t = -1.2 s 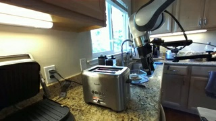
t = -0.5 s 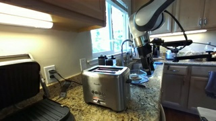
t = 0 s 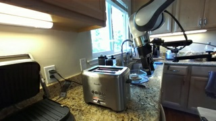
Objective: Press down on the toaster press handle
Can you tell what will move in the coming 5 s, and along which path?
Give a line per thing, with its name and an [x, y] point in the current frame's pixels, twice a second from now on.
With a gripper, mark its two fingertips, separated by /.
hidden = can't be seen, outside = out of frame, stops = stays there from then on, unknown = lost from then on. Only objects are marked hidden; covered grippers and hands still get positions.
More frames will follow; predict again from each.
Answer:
black toaster press handle: [129, 81] [129, 81] [129, 81] [129, 81] [129, 81] [129, 81] [129, 81] [128, 82] [128, 84] [129, 89] [129, 91]
gripper: [153, 71]/[150, 76] [151, 70]/[148, 75] [144, 63]/[140, 67] [140, 61]/[136, 63] [139, 67]/[135, 71] [135, 73]/[133, 76] [132, 77]/[132, 77] [131, 78]/[131, 78] [131, 83]/[131, 83] [132, 88]/[131, 88] [132, 91]/[132, 91]

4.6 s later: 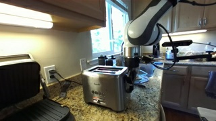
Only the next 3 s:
gripper: [132, 90]/[132, 90] [132, 91]/[131, 91] [131, 89]/[131, 89] [133, 75]/[133, 75] [142, 64]/[141, 64] [146, 60]/[145, 62] [146, 58]/[145, 61]

